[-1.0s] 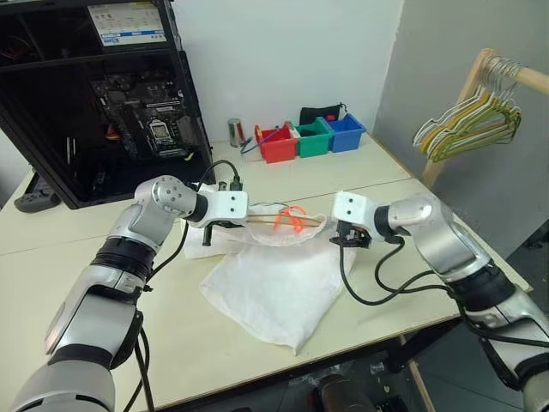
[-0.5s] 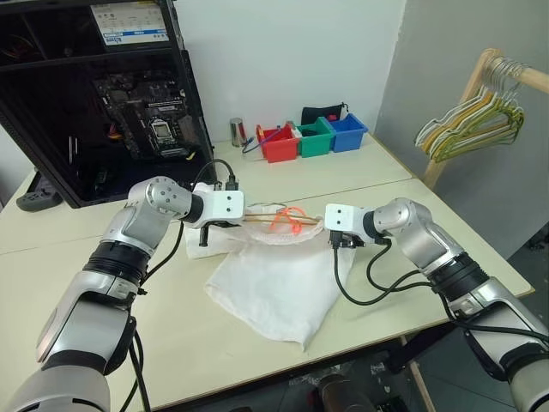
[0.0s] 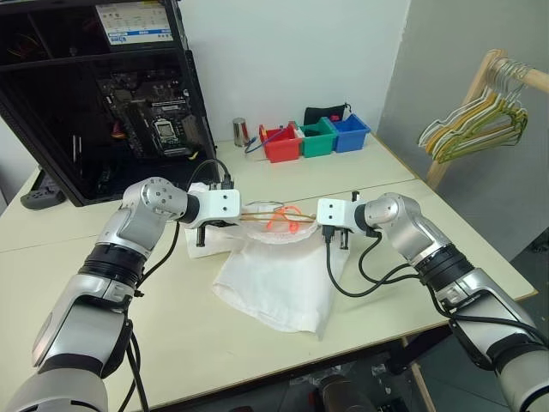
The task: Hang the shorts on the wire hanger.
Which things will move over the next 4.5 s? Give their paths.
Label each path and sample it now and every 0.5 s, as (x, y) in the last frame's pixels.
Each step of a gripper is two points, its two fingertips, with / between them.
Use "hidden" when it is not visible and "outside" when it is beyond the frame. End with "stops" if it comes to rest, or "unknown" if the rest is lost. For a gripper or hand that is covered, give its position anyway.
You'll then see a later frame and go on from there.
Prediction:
white shorts with orange drawstring: (274, 261) (272, 261) (276, 262) (337, 256) (414, 245) (491, 233) (498, 241) (506, 251) (506, 253) (489, 270)
yellow wire hanger: (267, 217) (268, 212) (282, 218) (361, 208) (453, 195) (546, 182) hidden hidden hidden hidden
left gripper: (239, 223)/(238, 215) (241, 226)/(232, 200) (239, 214)/(232, 177) (301, 211)/(288, 174) (364, 201)/(345, 165) (428, 192)/(402, 155) (424, 191)/(398, 155) (419, 191)/(394, 154) (404, 189)/(379, 153) (318, 199)/(293, 174)
right gripper: (320, 225)/(320, 219) (318, 223)/(319, 217) (329, 234)/(331, 229) outside outside outside outside outside outside (468, 192)/(517, 191)

